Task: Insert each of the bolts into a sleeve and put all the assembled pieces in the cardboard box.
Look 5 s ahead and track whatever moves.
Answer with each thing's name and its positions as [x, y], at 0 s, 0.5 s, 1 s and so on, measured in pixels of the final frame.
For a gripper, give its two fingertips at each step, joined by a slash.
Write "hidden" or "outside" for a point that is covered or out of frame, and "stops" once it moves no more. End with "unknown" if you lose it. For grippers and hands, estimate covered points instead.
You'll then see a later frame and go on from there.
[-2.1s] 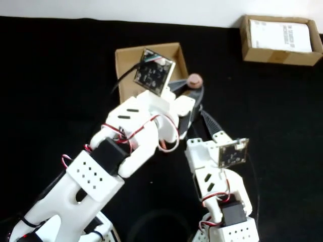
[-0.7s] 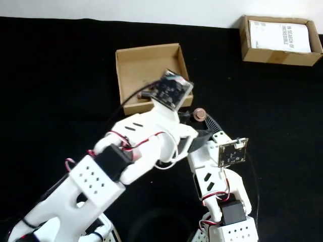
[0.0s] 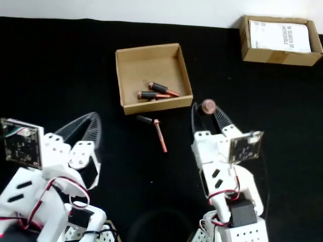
copper bolt: [208, 112] hidden hidden hidden hidden [167, 62] [167, 67] [168, 73] hidden [170, 82] [170, 82]
black sleeve: [208, 111] hidden hidden hidden hidden [168, 62] [168, 67] [168, 73] hidden [171, 82] [171, 82]
black sleeve: [144, 119] [144, 119] [144, 119] [144, 119] [144, 119] hidden hidden hidden hidden hidden [233, 132]
left gripper: [94, 113]/[98, 114] [73, 130]/[77, 131] [51, 146]/[56, 148] [51, 145]/[55, 147] [52, 145]/[56, 147] [53, 144]/[57, 146] [53, 144]/[57, 146] [53, 144]/[57, 146] [56, 145]/[60, 147] [72, 151]/[77, 152] [105, 139]/[115, 140]
right gripper: [196, 103]/[211, 104] [179, 92]/[191, 89] [163, 81]/[170, 74] [163, 86]/[170, 77] [153, 88]/[167, 77] [140, 111]/[153, 101] [139, 117]/[150, 107] [141, 116]/[149, 110] [153, 95]/[162, 89] [206, 99]/[219, 96] [224, 131]/[238, 130]

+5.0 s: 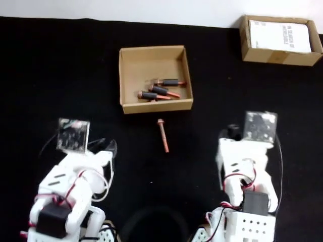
copper bolt: [164, 135] [164, 135] [164, 135] [163, 135] [161, 135] [158, 134] [176, 101] [175, 100] [179, 99] [195, 106] [192, 109]
black sleeve: [233, 132] [246, 142] [252, 144] [254, 142] [254, 142] [254, 142] [220, 141] [207, 136] [193, 134] hidden [188, 134]
left gripper: [105, 139]/[115, 140] [126, 132]/[139, 134] [151, 125]/[164, 127] [158, 121]/[169, 123] [158, 121]/[166, 122] [158, 120]/[164, 122] [175, 85]/[182, 86] [173, 94]/[181, 98] [176, 94]/[185, 98] [193, 96]/[203, 101] [189, 99]/[200, 103]
right gripper: [224, 131]/[238, 130] [238, 140]/[252, 141] [245, 140]/[258, 143] [247, 139]/[260, 142] [247, 139]/[260, 142] [247, 139]/[260, 142] [212, 140]/[226, 138] [199, 135]/[213, 134] [186, 133]/[199, 131] [181, 135]/[194, 132] [181, 134]/[194, 131]

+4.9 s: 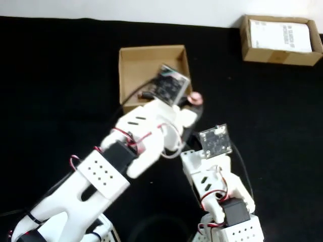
copper bolt: hidden [170, 82] [170, 82] [170, 82] [170, 82] [170, 82] hidden hidden hidden hidden [166, 88]
black sleeve: hidden [171, 82] [171, 82] hidden [171, 82] [171, 82] hidden hidden hidden hidden [162, 86]
copper bolt: [193, 109] [189, 106] [187, 107] [191, 118] [193, 126] [224, 103] hidden hidden hidden hidden [172, 83]
black sleeve: [188, 135] [190, 132] [190, 132] [192, 125] [193, 125] [224, 102] hidden hidden hidden hidden [173, 83]
left gripper: [191, 99]/[201, 104] [183, 95]/[194, 98] [181, 96]/[192, 98] [187, 111]/[197, 114] [185, 123]/[201, 131] [118, 125]/[123, 127] [95, 124]/[100, 125] [77, 125]/[81, 126] [79, 131]/[83, 132] [80, 131]/[85, 132] [86, 135]/[91, 137]
right gripper: [181, 135]/[194, 132] [183, 132]/[195, 129] [183, 132]/[195, 129] [187, 124]/[199, 121] [187, 124]/[200, 122] [216, 99]/[231, 100] [187, 88]/[198, 84] [163, 81]/[170, 73] [164, 86]/[170, 76] [171, 86]/[185, 74] [196, 131]/[214, 126]

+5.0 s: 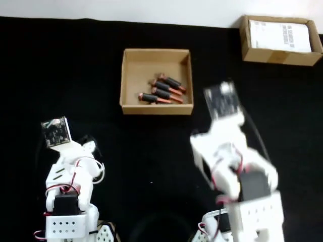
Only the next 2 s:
left gripper: [86, 135]/[91, 137] [85, 153]/[90, 154] [89, 165]/[93, 166] stops
right gripper: [196, 131]/[214, 126] [200, 148]/[206, 147] [212, 167]/[218, 166] stops

